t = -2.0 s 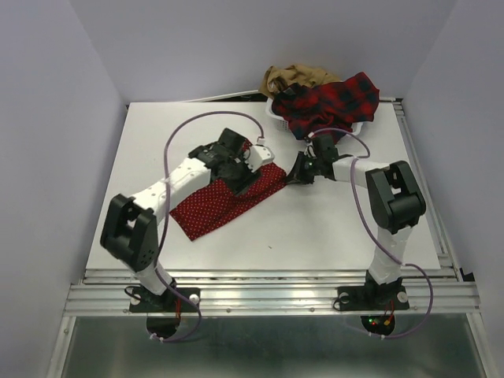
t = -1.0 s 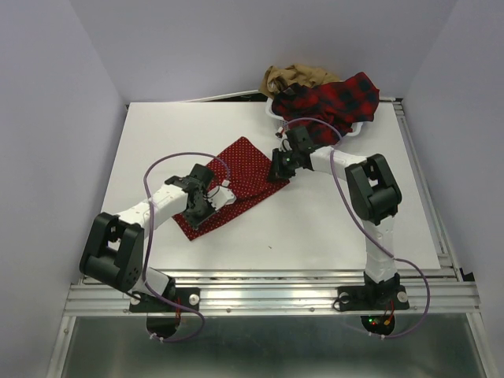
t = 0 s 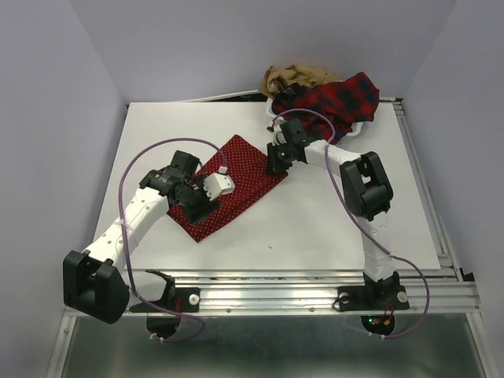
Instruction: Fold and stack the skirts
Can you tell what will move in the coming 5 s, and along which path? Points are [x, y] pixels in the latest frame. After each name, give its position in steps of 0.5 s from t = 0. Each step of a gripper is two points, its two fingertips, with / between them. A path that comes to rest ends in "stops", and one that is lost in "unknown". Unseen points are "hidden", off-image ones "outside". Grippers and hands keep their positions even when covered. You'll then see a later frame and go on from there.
robot's left gripper: [197, 204]/[204, 220] [185, 207]/[188, 210] [223, 214]/[227, 222] [203, 182]/[214, 200] [199, 198]/[208, 220] [195, 191]/[208, 211] [185, 188]/[200, 201] [182, 184]/[197, 194] [180, 181]/[193, 194] [179, 188]/[190, 204] [185, 168]/[197, 181]
robot's right gripper: [267, 172]/[268, 172] [248, 160]/[249, 159] [253, 155]/[255, 153] [248, 180]/[253, 177] [254, 226]/[266, 231] [253, 217]/[262, 204] [239, 249]/[234, 226] [227, 252]/[223, 235] [221, 238]/[221, 238] [219, 216]/[219, 216] [223, 219]/[223, 218]

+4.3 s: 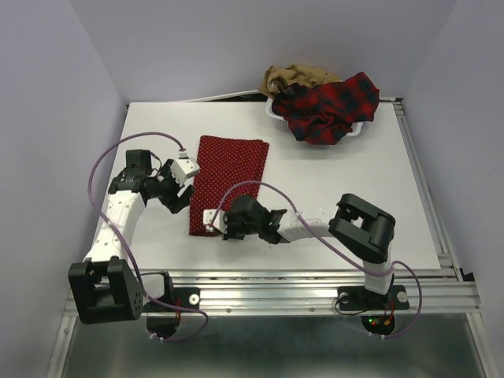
red polka-dot skirt: [227, 185] [229, 184] [229, 183] [229, 183] [229, 183] [230, 190] [230, 193] [231, 196] [232, 191] [234, 189] [234, 185]
robot's left gripper: [179, 186]/[190, 203] [183, 175]/[195, 189] [185, 169]/[197, 181] [184, 169]/[196, 181] [187, 166]/[199, 177] [207, 183]/[210, 185] [207, 191]/[208, 192] [204, 171]/[207, 172] [206, 180]/[208, 180] stops
robot's right gripper: [220, 229]/[220, 229] [220, 216]/[220, 216] [234, 236]/[234, 226] [233, 232]/[233, 226] [233, 231]/[233, 231] [232, 234]/[232, 234] [226, 221]/[226, 221] [228, 227]/[228, 227] [229, 201]/[229, 201] [238, 172]/[238, 172] [243, 168]/[243, 168]

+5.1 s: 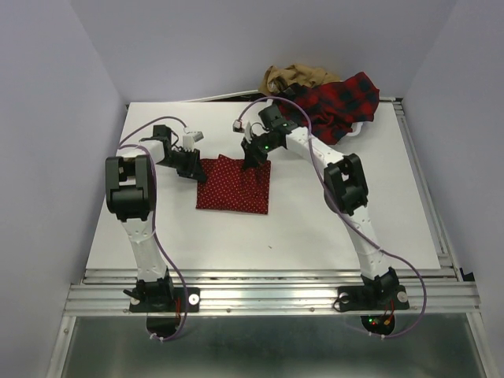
red polka-dot skirt: [234, 184] [235, 177] [232, 173] [232, 173] [232, 173] [232, 172] [232, 169] [217, 163] [213, 162] [212, 160] [161, 154]
robot's left gripper: [205, 180]/[207, 180] [204, 179]/[206, 180] [200, 173]/[205, 174] [188, 142]/[199, 145] [209, 150]/[220, 153] [216, 153]/[216, 153] [214, 158]/[214, 158] [195, 147]/[200, 147] [198, 123]/[216, 127] [205, 169]/[218, 170] [149, 164]/[161, 165]
robot's right gripper: [243, 168]/[243, 168] [243, 157]/[243, 156] [237, 150]/[247, 135] [257, 128]/[265, 121] [252, 150]/[259, 145] [246, 159]/[252, 151] [250, 148]/[250, 148] [248, 148]/[265, 140] [269, 128]/[290, 121] [288, 144]/[310, 140] [290, 144]/[312, 139]

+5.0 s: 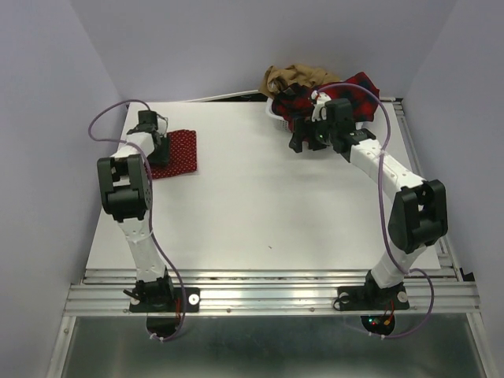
red polka-dot skirt: [162, 154] [146, 147] [150, 141] [155, 139] [160, 137] [161, 139] [161, 138] [161, 138] [161, 144] stops
robot's left gripper: [153, 164]/[165, 165] [136, 155]/[144, 157] [144, 147]/[152, 151] [156, 141]/[163, 147] [160, 142]/[165, 149] [156, 128]/[172, 141] [156, 143]/[177, 141] [156, 139]/[176, 143] [159, 146]/[174, 156] [157, 142]/[172, 153] [141, 99]/[163, 113]
robot's right gripper: [290, 144]/[312, 139] [291, 145]/[312, 140] [290, 146]/[312, 141] [292, 145]/[313, 140] [292, 145]/[313, 139] [291, 141]/[312, 135] [291, 141]/[312, 135] [292, 141]/[314, 135] [292, 141]/[314, 135] [292, 141]/[314, 135] [294, 135]/[316, 129]

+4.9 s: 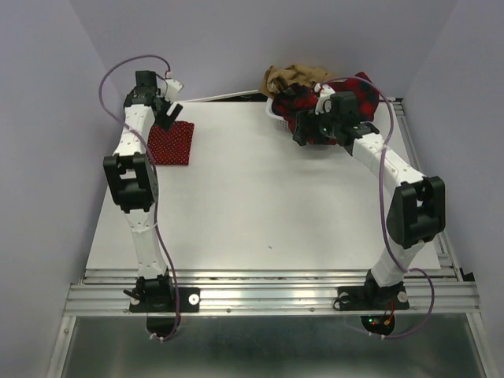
red and black plaid skirt: [326, 108] [326, 108] [326, 108] [325, 107] [320, 110] [312, 128] [294, 177] [281, 205] [276, 216] stops
robot's left gripper: [147, 112]/[167, 126] [133, 78]/[163, 90] [152, 123]/[179, 131] [156, 134]/[183, 141] [160, 137]/[186, 142] [164, 129]/[188, 136] [176, 143]/[195, 153] [204, 172]/[220, 179] [226, 186]/[241, 190] [214, 185]/[230, 187] [203, 192]/[220, 191]
robot's right gripper: [293, 137]/[315, 131] [311, 108]/[335, 101] [310, 105]/[330, 99] [309, 103]/[316, 100] [319, 72]/[319, 72] [342, 25]/[342, 25] [292, 146]/[292, 146] [251, 173]/[264, 177] [253, 154]/[258, 156] [236, 180]/[236, 180] [223, 158]/[232, 160]

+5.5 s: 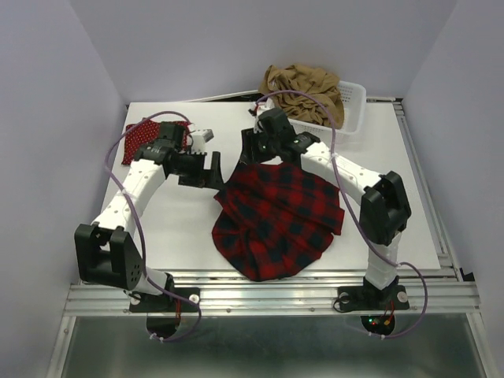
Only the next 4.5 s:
red and black plaid skirt: [276, 218] [276, 218] [275, 217] [275, 218] [275, 218] [275, 218] [275, 218] [269, 206] [259, 176] [254, 138]
robot's left gripper: [203, 186]/[224, 188] [214, 192]/[236, 196] [211, 193]/[211, 193] [199, 192]/[199, 192] [200, 194]/[200, 194] [193, 193]/[209, 190] [206, 198]/[223, 196] [220, 201]/[220, 201] [197, 126]/[197, 126] [181, 121]/[181, 121]
robot's right gripper: [240, 158]/[252, 155] [243, 171]/[256, 167] [241, 178]/[254, 170] [237, 194]/[249, 178] [238, 184]/[253, 161] [247, 188]/[257, 171] [247, 172]/[247, 172] [258, 159]/[258, 159] [321, 99]/[321, 99] [337, 104]/[337, 104]

